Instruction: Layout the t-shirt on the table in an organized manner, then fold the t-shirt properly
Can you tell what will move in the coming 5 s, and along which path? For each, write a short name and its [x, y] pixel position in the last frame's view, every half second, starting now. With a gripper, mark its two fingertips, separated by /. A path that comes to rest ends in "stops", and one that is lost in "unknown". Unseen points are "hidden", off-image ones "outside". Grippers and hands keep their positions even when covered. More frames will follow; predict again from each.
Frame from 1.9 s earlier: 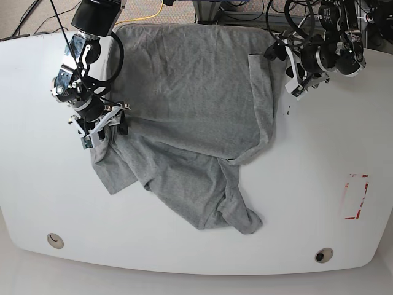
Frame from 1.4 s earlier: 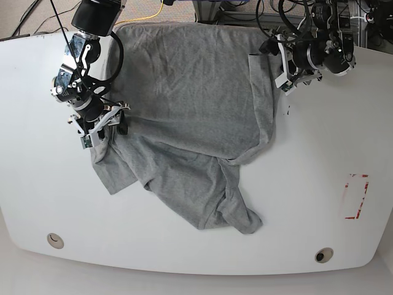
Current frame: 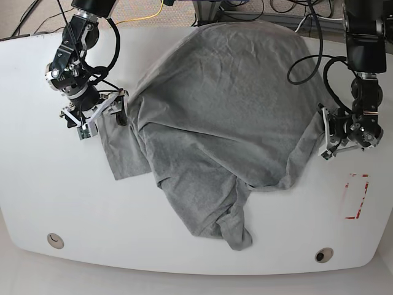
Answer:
grey t-shirt: [218, 122] [230, 121] [240, 121] [241, 121] [242, 121] [237, 120] [225, 116] [213, 112] stops
robot's left gripper: [326, 131]/[324, 130] [347, 146]/[346, 145] [350, 146]/[349, 145] [355, 145]/[354, 144] [355, 145]/[354, 144] [355, 146]/[354, 145] [352, 148]/[351, 147] [353, 147]/[351, 146] [357, 151]/[344, 141] [344, 147]/[330, 138] [337, 99]/[322, 94]
robot's right gripper: [123, 126]/[99, 132] [127, 135]/[100, 141] [134, 164]/[110, 166] [142, 160]/[119, 160] [144, 159]/[136, 159] [130, 147]/[129, 147] [85, 110]/[84, 110] [75, 89]/[74, 89] [87, 92]/[69, 92] [93, 103]/[70, 103] [90, 135]/[66, 136]

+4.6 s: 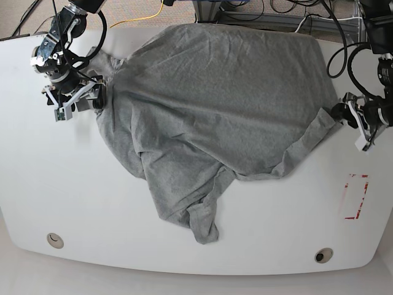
grey t-shirt: [212, 111] [211, 111] [211, 111] [212, 111] [213, 110] [217, 110] [226, 113] [221, 118] [216, 122] stops
robot's left gripper: [346, 132]/[332, 125] [336, 98]/[321, 93] [321, 109]/[307, 105] [314, 108]/[314, 108] [317, 113]/[316, 113] [331, 123]/[330, 122] [351, 135]/[349, 135] [363, 147]/[361, 147] [345, 151]/[343, 151] [343, 161]/[333, 159] [368, 161]/[350, 159]
robot's right gripper: [96, 107]/[73, 108] [94, 139]/[69, 141] [114, 157]/[92, 160] [121, 163]/[100, 164] [127, 167]/[108, 166] [150, 166]/[135, 167] [141, 163]/[140, 163] [110, 164]/[109, 164] [93, 147]/[92, 147] stops

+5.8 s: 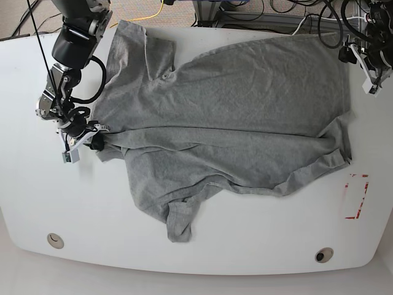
grey t-shirt: [216, 122] [216, 122] [216, 122] [216, 122] [216, 122] [216, 122] [216, 122] [216, 121] [215, 122] [213, 123] [207, 139]
robot's left gripper: [359, 70]/[341, 63] [349, 63]/[331, 56] [345, 64]/[327, 58] [349, 65]/[331, 57] [364, 65]/[346, 59] [356, 62]/[338, 56] [349, 65]/[331, 58] [335, 60]/[320, 52] [329, 55]/[327, 54] [340, 79]/[339, 78] [363, 128]/[363, 128]
robot's right gripper: [100, 148]/[99, 148] [101, 148]/[100, 148] [101, 147]/[100, 147] [101, 147]/[100, 147] [101, 146]/[100, 146] [101, 146]/[100, 146] [101, 146]/[100, 146] [101, 146]/[100, 146] [101, 146]/[100, 146] [97, 141]/[96, 141] [89, 155]/[88, 155]

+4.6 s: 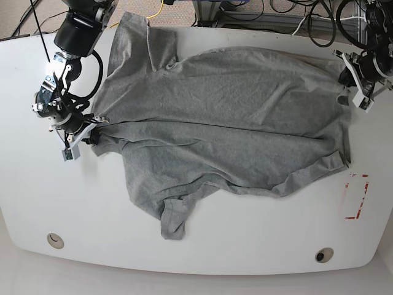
grey t-shirt: [212, 123] [207, 142] [211, 164] [221, 214] [216, 272] [209, 265] [206, 202] [205, 167] [205, 142] [205, 136] [205, 138]
robot's left gripper: [341, 86]/[340, 86] [367, 138]/[366, 138] [371, 186]/[370, 186] [376, 277]/[375, 276] outside outside [363, 229]/[362, 229] [354, 138]/[353, 137] [348, 99]/[347, 99] [349, 98]/[349, 98] [357, 111]/[356, 111]
robot's right gripper: [96, 143]/[95, 144] [88, 155]/[87, 156] [81, 184]/[80, 184] [71, 256]/[69, 256] outside [25, 284]/[24, 284] [51, 198]/[49, 198] [73, 133]/[71, 133] [87, 100]/[86, 100] [86, 99]/[85, 99] [84, 95]/[83, 95]

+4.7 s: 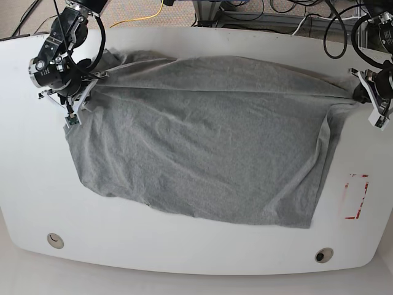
grey t-shirt: [206, 136] [205, 139] [205, 140] [206, 141] [206, 141] [206, 141] [206, 142] [206, 142] [206, 143] [204, 155] [199, 175]
robot's left gripper: [355, 102]/[354, 101] [358, 116]/[357, 116] [360, 124]/[359, 123] [358, 132]/[358, 131] [355, 133]/[354, 132] [355, 132]/[354, 132] [355, 132]/[354, 132] [355, 132]/[354, 132] [355, 134]/[354, 134] [361, 166]/[361, 166] [354, 225]/[353, 225]
robot's right gripper: [86, 99]/[85, 100] [84, 100]/[82, 100] [89, 120]/[67, 123] [82, 100]/[50, 101] [103, 72]/[74, 73] [120, 66]/[93, 66] [142, 70]/[117, 72] [131, 62]/[130, 62] [123, 70]/[122, 70] [100, 105]/[99, 105] [73, 165]/[73, 165]

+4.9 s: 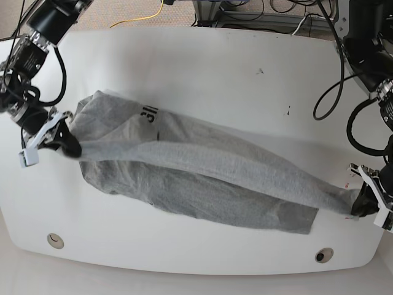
grey t-shirt: [201, 168] [187, 202] [195, 226] [203, 251] [201, 230] [193, 177] [198, 155] [200, 174] [200, 220] [197, 251] [192, 270]
robot's left gripper: [355, 212]/[354, 212] [350, 278]/[349, 278] outside outside [362, 281]/[361, 280] [334, 173]/[333, 172] [338, 118]/[338, 118] [353, 164]/[352, 164] [368, 274]/[367, 274] outside outside
robot's right gripper: [77, 152]/[77, 152] [60, 233]/[60, 233] outside outside [41, 210]/[40, 211] [78, 128]/[78, 128] [96, 95]/[95, 95] [81, 140]/[80, 140] [46, 219]/[45, 219] [30, 291]/[29, 291] outside

